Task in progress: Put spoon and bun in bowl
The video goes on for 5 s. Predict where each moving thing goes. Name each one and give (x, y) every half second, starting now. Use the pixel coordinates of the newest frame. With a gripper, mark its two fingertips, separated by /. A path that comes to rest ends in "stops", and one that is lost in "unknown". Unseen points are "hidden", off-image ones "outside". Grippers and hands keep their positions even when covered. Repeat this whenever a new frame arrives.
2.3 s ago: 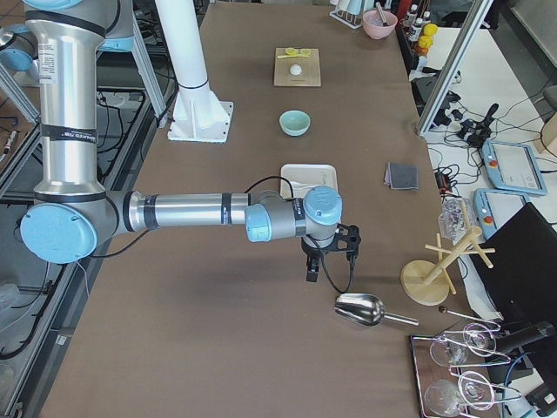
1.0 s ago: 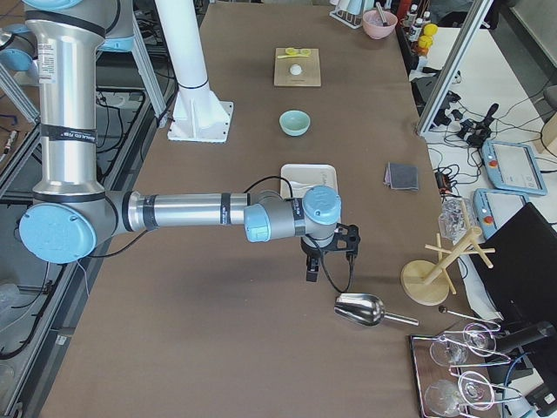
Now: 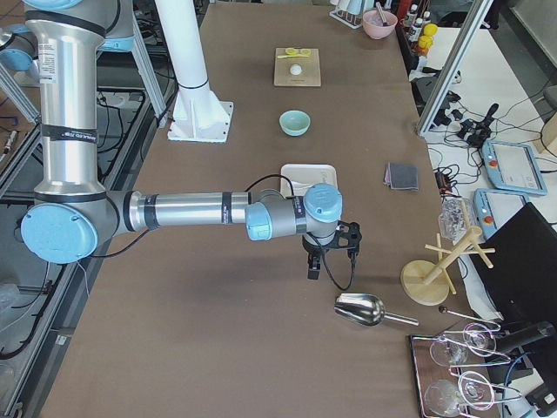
robot's left gripper: outside/(313, 1) outside/(313, 1) outside/(314, 2) (327, 8)/(321, 16) (332, 23)/(328, 30) (334, 32)/(329, 39) (328, 44)/(324, 52) (312, 53)/(307, 61) (303, 60)/(297, 68) (302, 61)/(295, 70) (300, 64)/(293, 72)
robot's right gripper: (315, 245)/(313, 273) (315, 244)/(313, 273) (318, 241)/(317, 270) (323, 225)/(329, 252) (329, 216)/(335, 242) (329, 216)/(333, 241) (329, 217)/(333, 243) (332, 213)/(335, 239) (333, 211)/(337, 237) (333, 206)/(338, 231) (333, 205)/(338, 230)

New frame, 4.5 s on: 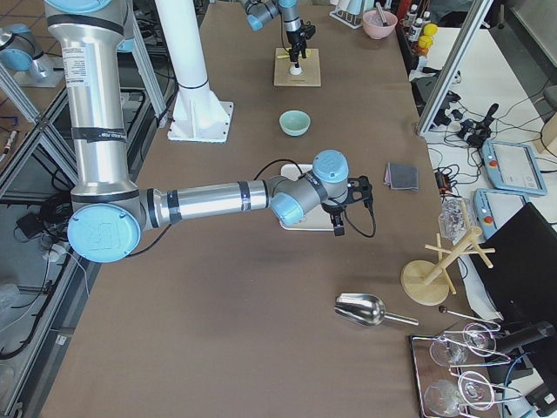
white bun: (296, 70) (296, 70) (296, 70) (296, 70) (296, 70) (301, 69) (311, 67) (311, 82) (307, 98) (303, 107) (299, 116)
robot's left gripper: (301, 61)/(295, 70) (300, 64)/(293, 72) (300, 64)/(293, 73) (298, 67)/(292, 74) (296, 70)/(293, 74) (297, 69)/(295, 70) (311, 68)/(309, 69) (314, 77)/(314, 78) (306, 101)/(306, 102) (298, 116)/(297, 117) (300, 115)/(298, 118)
robot's right gripper: (333, 206)/(338, 231) (333, 205)/(338, 230) (333, 204)/(338, 229) (334, 203)/(339, 227) (335, 201)/(339, 226) (336, 198)/(340, 223) (336, 195)/(339, 219) (337, 189)/(339, 212) (339, 179)/(340, 202) (340, 174)/(340, 197) (335, 171)/(335, 193)

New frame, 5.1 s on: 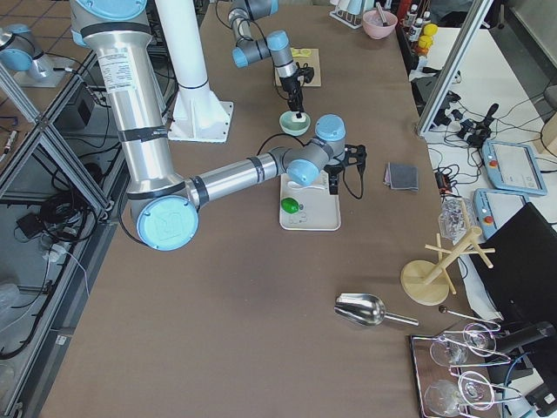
white spoon: (302, 185) (302, 185) (302, 185) (302, 185) (302, 185) (302, 185) (305, 181) (308, 177) (313, 155) (318, 125) (307, 119)
robot's left gripper: (302, 113)/(299, 118) (315, 99)/(312, 108) (325, 90)/(322, 100) (327, 89)/(324, 98) (328, 88)/(324, 98) (328, 88)/(325, 98) (328, 88)/(325, 98) (330, 87)/(327, 96) (340, 73)/(335, 82) (349, 46)/(342, 54) (350, 38)/(344, 47)
robot's right gripper: (334, 170)/(333, 191) (322, 167)/(319, 187) (313, 171)/(310, 190) (309, 177)/(306, 194) (309, 180)/(307, 194) (311, 183)/(309, 194) (311, 186)/(310, 193) (315, 183)/(314, 186) (326, 149)/(326, 152) (327, 125)/(327, 128) (318, 121)/(317, 124)

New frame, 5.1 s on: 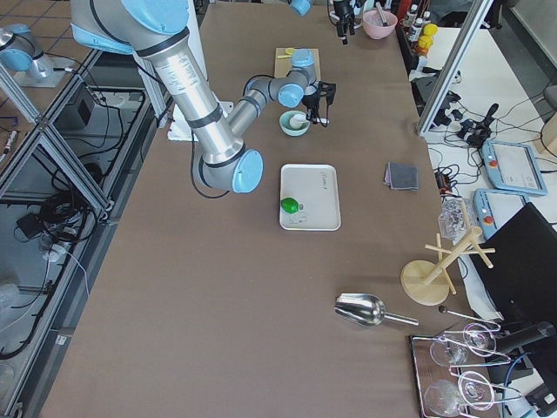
robot's left gripper: (350, 38)/(344, 46) (350, 38)/(344, 46) (350, 38)/(344, 46) (352, 35)/(345, 44) (353, 26)/(346, 35) (353, 17)/(346, 27) (350, 15)/(344, 25) (338, 10)/(334, 20) outside outside outside
robot's right gripper: (316, 121)/(315, 124) (310, 122)/(309, 124) (307, 120)/(306, 126) (310, 110)/(306, 125) (331, 118)/(328, 135) (347, 145)/(352, 162) (349, 172)/(353, 191) (337, 210)/(344, 233) (295, 252)/(302, 280) (288, 254)/(293, 283) (290, 253)/(295, 282)

